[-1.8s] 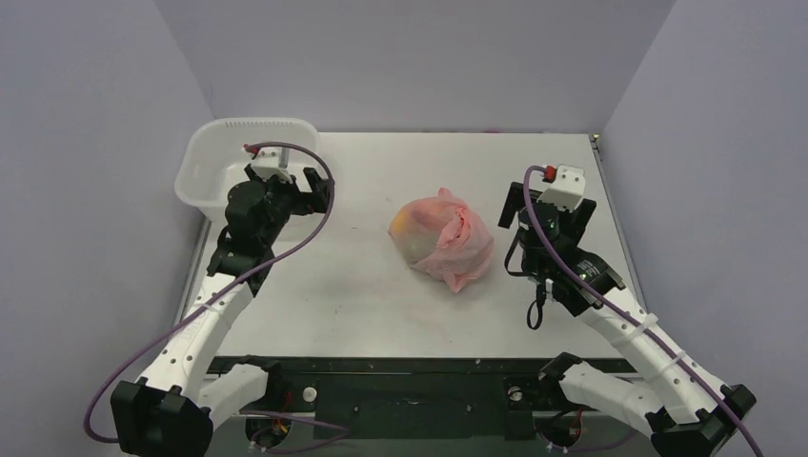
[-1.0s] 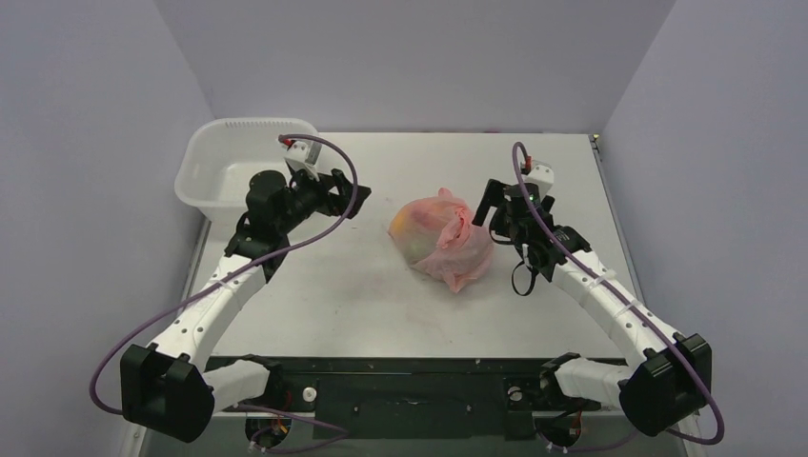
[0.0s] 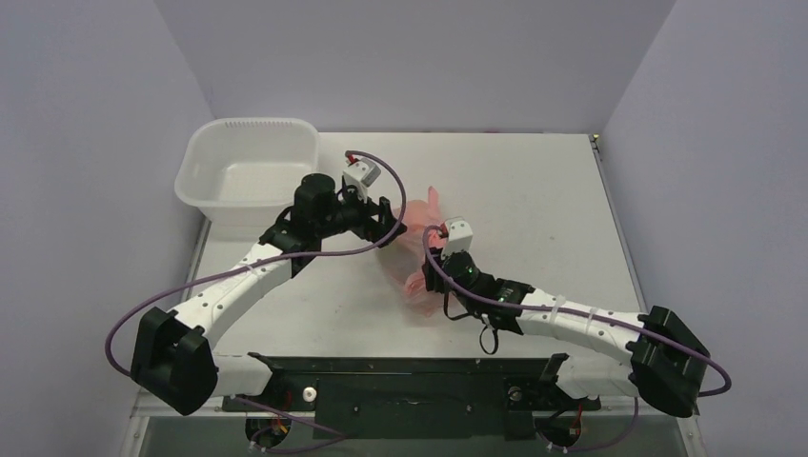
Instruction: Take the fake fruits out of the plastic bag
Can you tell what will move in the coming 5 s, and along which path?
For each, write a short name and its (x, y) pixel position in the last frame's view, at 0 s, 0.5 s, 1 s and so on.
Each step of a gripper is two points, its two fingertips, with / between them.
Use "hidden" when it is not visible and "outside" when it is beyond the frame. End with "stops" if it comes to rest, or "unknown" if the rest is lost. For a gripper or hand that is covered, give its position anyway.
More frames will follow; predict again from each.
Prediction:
pink plastic bag: (414, 251) (392, 280) (392, 278) (393, 277) (394, 275) (398, 276) (401, 278) (401, 273) stops
robot's left gripper: (381, 209)/(406, 226) (396, 228)/(417, 247) (392, 227)/(411, 246) (392, 232)/(406, 245) (404, 242)/(406, 244) (405, 240)/(406, 242) (406, 240)/(408, 241) (397, 233)/(399, 234) (360, 207)/(362, 208) (362, 203)/(364, 203) (367, 204)/(369, 205)
robot's right gripper: (425, 268)/(440, 264) (420, 301)/(446, 290) (433, 276)/(460, 270) (428, 262)/(454, 257) (428, 262)/(453, 257) (416, 262)/(440, 256) (409, 256)/(428, 252) (417, 255)/(420, 255) (457, 276)/(459, 276) (458, 274)/(467, 273) (422, 255)/(439, 244)

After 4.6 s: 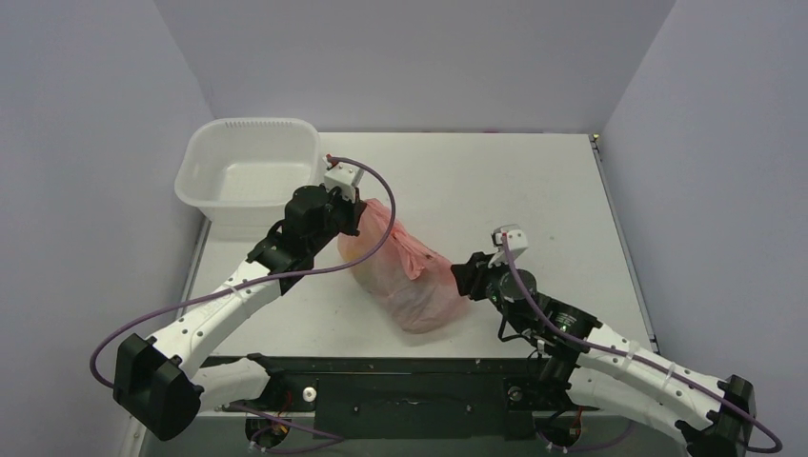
robot's left gripper: (363, 202)/(365, 203) (367, 204)/(369, 205) (369, 205)/(371, 206) (358, 198)/(375, 208) (363, 162)/(387, 175) (393, 184)/(405, 208) (404, 193)/(405, 195) (388, 181)/(389, 182) (341, 188)/(342, 187) (340, 189)/(344, 187) (342, 162)/(367, 179)
robot's right gripper: (453, 266)/(466, 263) (412, 256)/(427, 243) (413, 253)/(415, 251) (418, 242)/(419, 240) (411, 221)/(412, 219) (419, 221)/(420, 219) (420, 221)/(421, 219) (423, 214)/(425, 213) (456, 211)/(458, 212) (475, 216)/(477, 218) (446, 219)/(449, 219)

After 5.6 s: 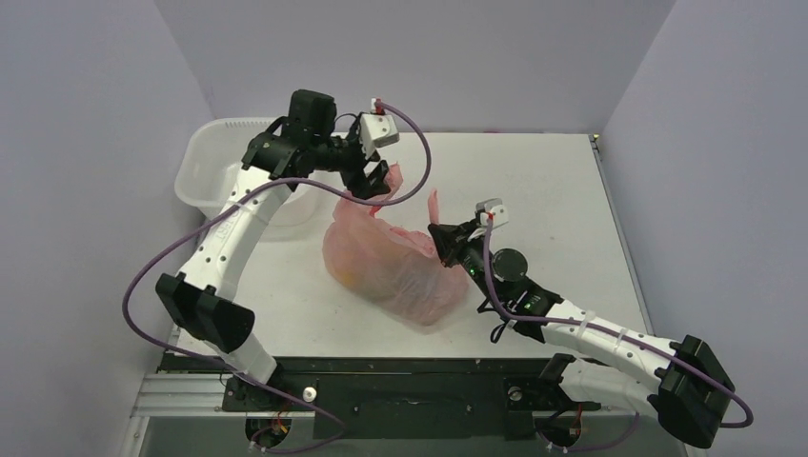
pink plastic bag: (395, 256) (396, 251) (396, 242) (396, 231) (403, 227) (405, 228) (406, 227) (406, 224) (405, 223) (406, 225) (417, 228)
robot's left gripper: (381, 160)/(391, 190) (376, 174)/(378, 175) (320, 150)/(322, 149) (361, 124)/(362, 123) (385, 117)/(386, 116) (391, 123)/(392, 122) (391, 126)/(393, 125) (386, 128)/(391, 126) (373, 206)/(389, 198) (375, 220)/(377, 219) (339, 215)/(341, 214)
robot's right gripper: (430, 225)/(432, 224) (453, 215)/(456, 215) (477, 223)/(479, 225) (444, 271)/(455, 269) (429, 265)/(459, 242) (421, 194)/(447, 178) (404, 217)/(419, 206) (406, 216)/(417, 210) (411, 208)/(413, 206) (418, 205)/(421, 204) (483, 178)/(486, 177)

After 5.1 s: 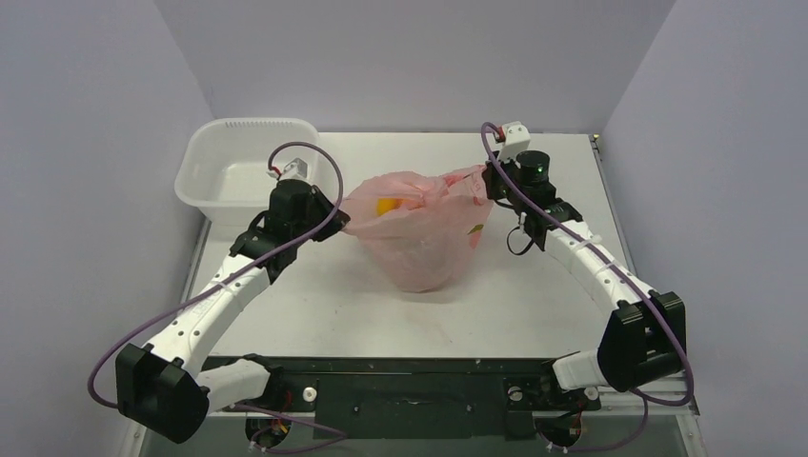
robot's left gripper: (346, 217)/(348, 216) (356, 223)/(375, 217) (381, 179)/(408, 196) (409, 181)/(433, 205) (398, 161)/(400, 162) (385, 150)/(388, 150) (351, 186)/(368, 185) (349, 218)/(367, 214) (357, 236)/(376, 228) (368, 236)/(372, 234) (352, 246)/(356, 246)
robot's right gripper: (482, 174)/(485, 174) (452, 180)/(486, 175) (488, 190)/(525, 202) (446, 213)/(476, 231) (458, 258)/(461, 259) (457, 294)/(460, 295) (428, 300)/(450, 294) (440, 272)/(471, 261) (399, 235)/(428, 230) (399, 216)/(428, 214) (407, 222)/(434, 217)

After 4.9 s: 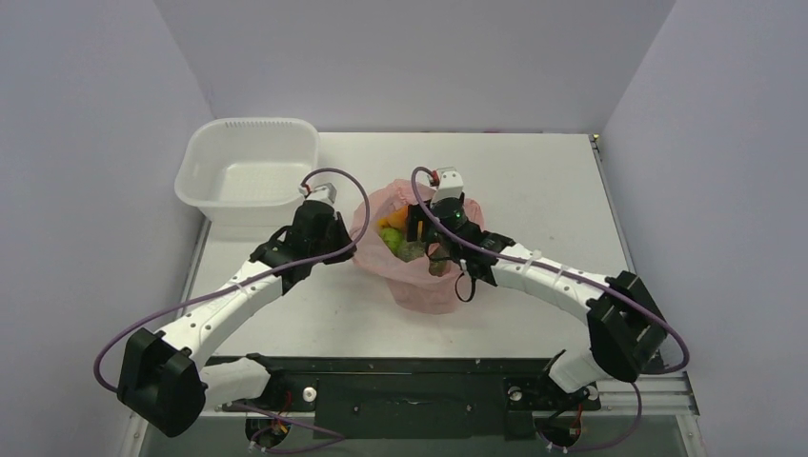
orange-red fake peach: (407, 218) (404, 215) hidden hidden hidden hidden hidden hidden (419, 226) (390, 211) hidden
robot's left gripper: (351, 247)/(355, 246) (367, 226)/(388, 228) (402, 233)/(427, 239) (399, 220)/(424, 222) (400, 218)/(420, 219) (392, 215)/(417, 216) (386, 208)/(418, 209) (396, 207)/(417, 208) (410, 218)/(431, 217) (371, 204)/(386, 201) (249, 184)/(277, 174)
robot's right gripper: (407, 221)/(434, 217) (433, 232)/(467, 227) (461, 258)/(490, 266) (463, 256)/(465, 256) (458, 258)/(461, 258) (454, 264)/(456, 264) (452, 263)/(455, 263) (450, 263)/(453, 263) (454, 260)/(457, 260) stops

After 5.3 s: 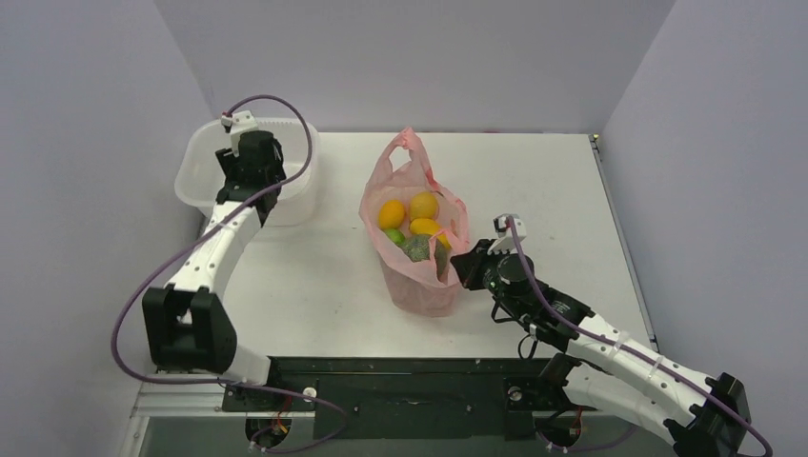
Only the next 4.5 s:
pink plastic bag: (415, 228) (411, 227) (409, 226) (408, 226) (408, 227) (408, 227) (413, 234) (418, 241) stops
orange-red fake peach: hidden (264, 169) (269, 183) (267, 190) (269, 192) hidden hidden (269, 192) stops
robot's left gripper: (240, 175)/(264, 166) (248, 161)/(270, 154) (259, 181)/(279, 174) (253, 193)/(281, 183) (240, 167)/(272, 153) (317, 212)/(347, 212) (388, 231)/(409, 240) (406, 242)/(424, 247) (408, 251)/(424, 254) (418, 245)/(429, 247)
robot's right gripper: (452, 258)/(455, 258) (444, 256)/(446, 256) (437, 257)/(440, 257) (435, 259)/(438, 259) (431, 256)/(434, 255) (432, 256)/(434, 255) (428, 283)/(431, 283) (437, 278)/(440, 278) (443, 290)/(445, 290) (454, 290)/(457, 289)

